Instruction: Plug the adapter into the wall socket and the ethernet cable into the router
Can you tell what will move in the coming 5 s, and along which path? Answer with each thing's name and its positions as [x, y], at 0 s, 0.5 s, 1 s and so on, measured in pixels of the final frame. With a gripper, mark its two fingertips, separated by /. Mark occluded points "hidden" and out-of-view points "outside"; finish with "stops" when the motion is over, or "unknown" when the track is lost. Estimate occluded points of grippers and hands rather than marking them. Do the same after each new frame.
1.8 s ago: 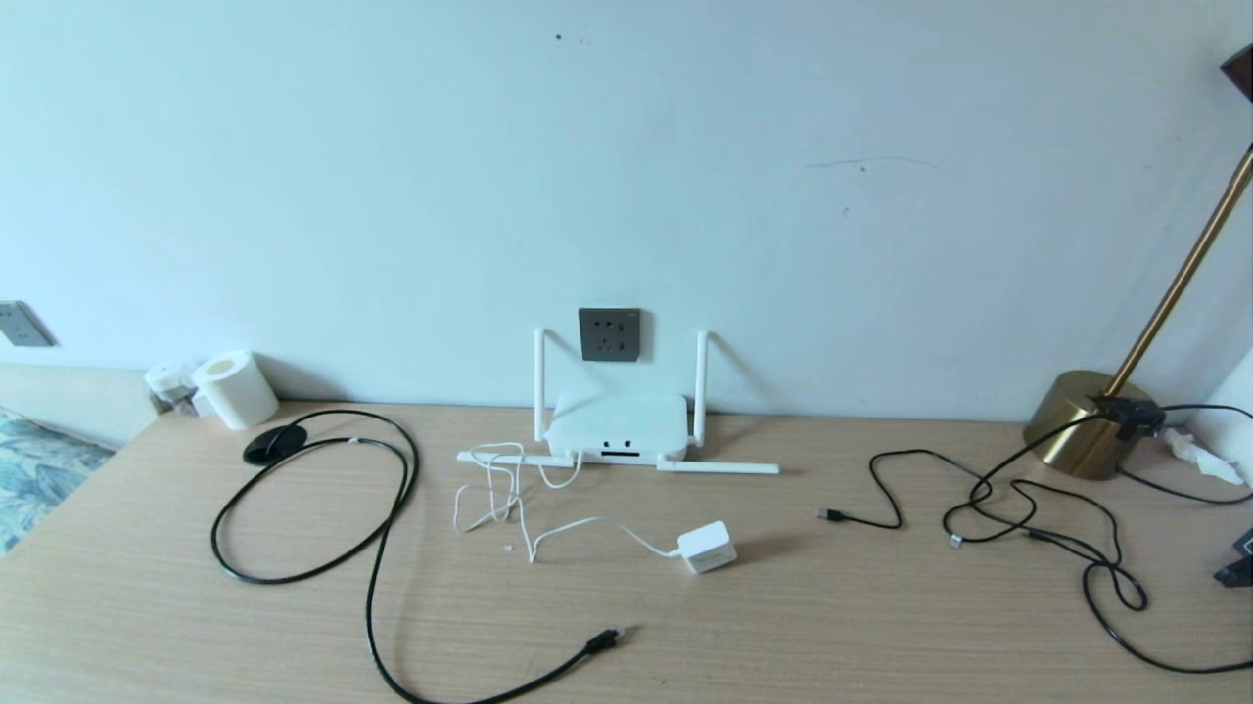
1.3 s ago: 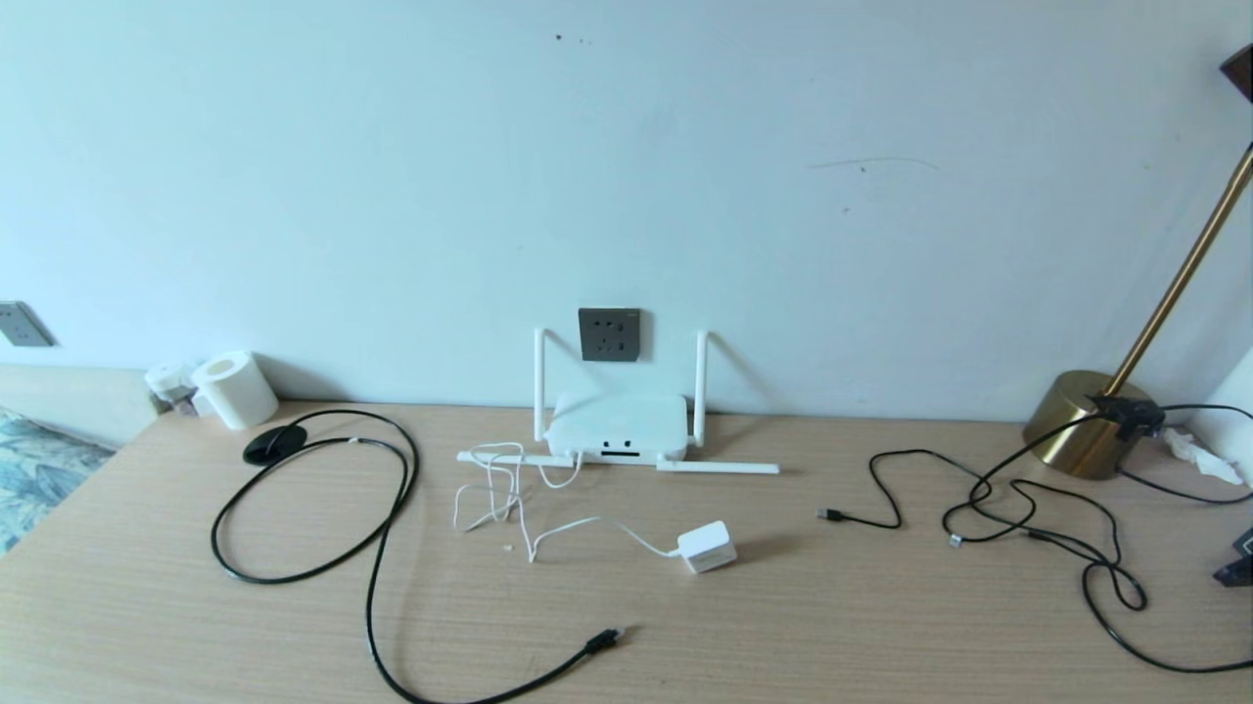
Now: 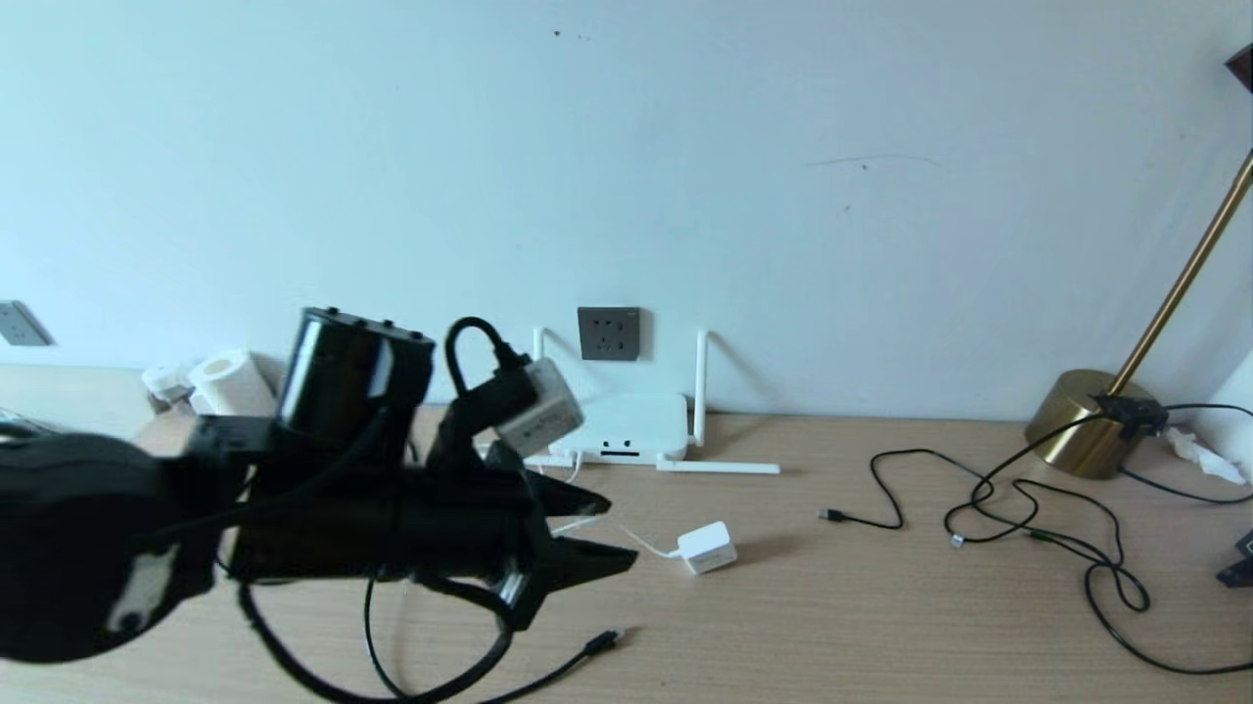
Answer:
black robot gripper: [638, 555]/[611, 505] [695, 563]/[660, 508] [714, 560]/[680, 508] [714, 566]/[686, 512] [706, 576]/[684, 518] [707, 578]/[688, 519] [717, 582]/[698, 522] [727, 591]/[705, 527] stops

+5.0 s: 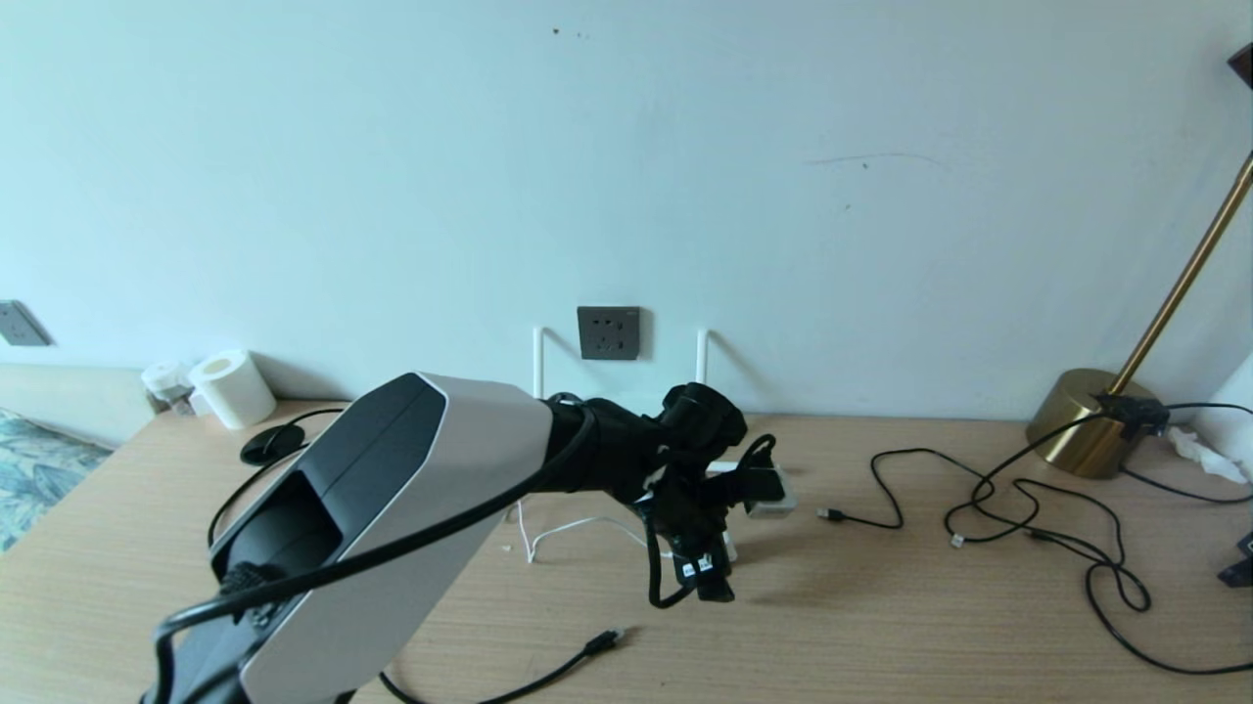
white power adapter: [707, 546] [707, 546] [708, 548] [709, 552] [709, 553] [636, 508] [563, 462] [496, 413] [464, 388] [481, 401] [516, 380]
black robot gripper: [724, 598]/[705, 532] [724, 604]/[705, 536] [722, 588]/[706, 539] [720, 573]/[707, 542] [720, 573]/[707, 542] [654, 525]/[637, 497] [587, 476]/[567, 452] [524, 419]/[498, 404] [494, 383]/[458, 381] [511, 397]/[472, 394] [543, 377]/[505, 374]

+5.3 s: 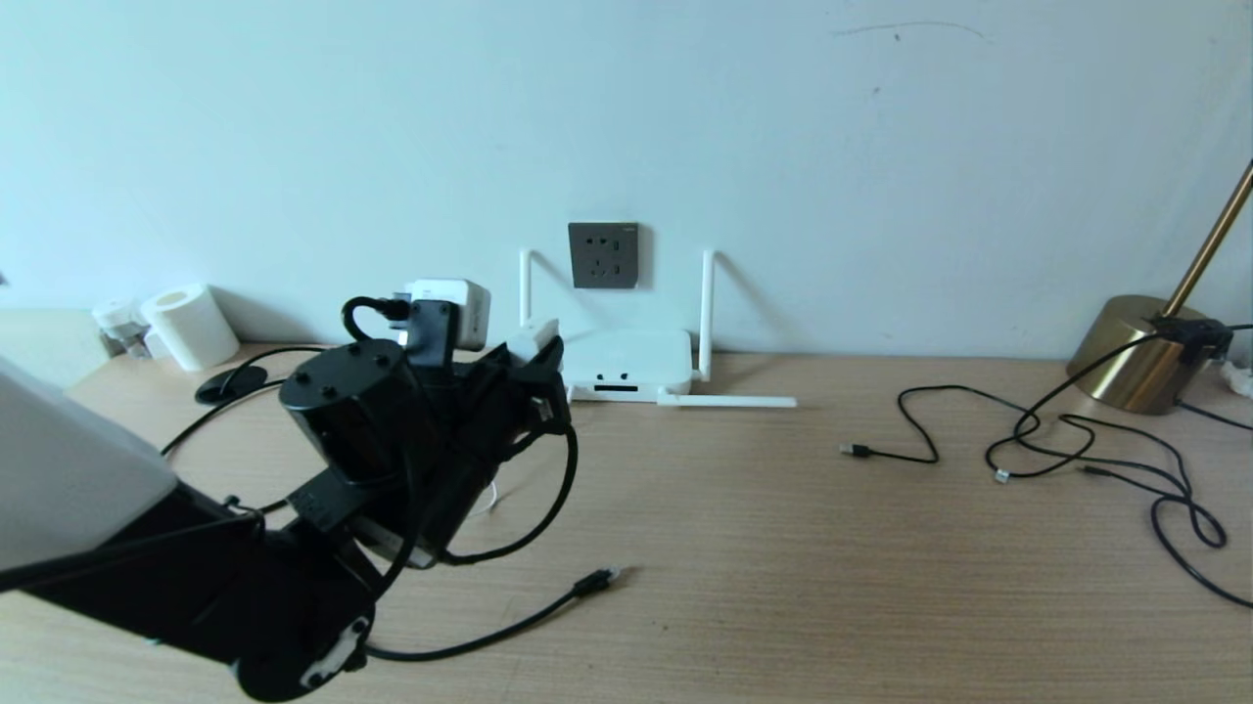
white power adapter: [535, 346] [579, 317] [595, 311] [587, 311] [546, 311] [532, 300] [531, 301] [517, 301] [484, 297] [474, 293] [492, 284]
black robot gripper: [560, 340]/[521, 342] [604, 315]/[565, 313] [618, 309]/[579, 307] [610, 309]/[571, 307] [570, 309]/[533, 307] [557, 296]/[518, 296] [556, 299]/[517, 298] [542, 298]/[503, 297] [508, 294]/[471, 293] [497, 291]/[462, 289] [514, 282]/[480, 280]

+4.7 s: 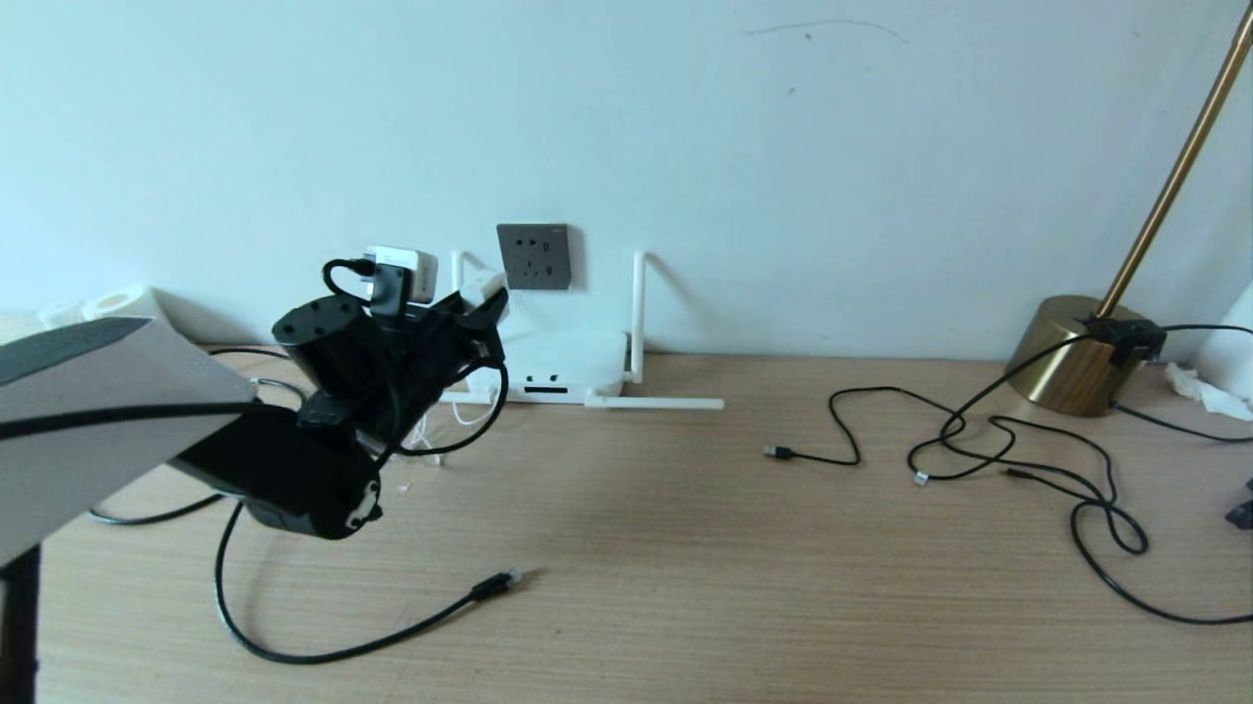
white power adapter: [482, 291] [500, 277] [515, 268] stops
black robot gripper: [505, 289]/[470, 287] [522, 275]/[488, 273] [535, 266]/[501, 264] stops

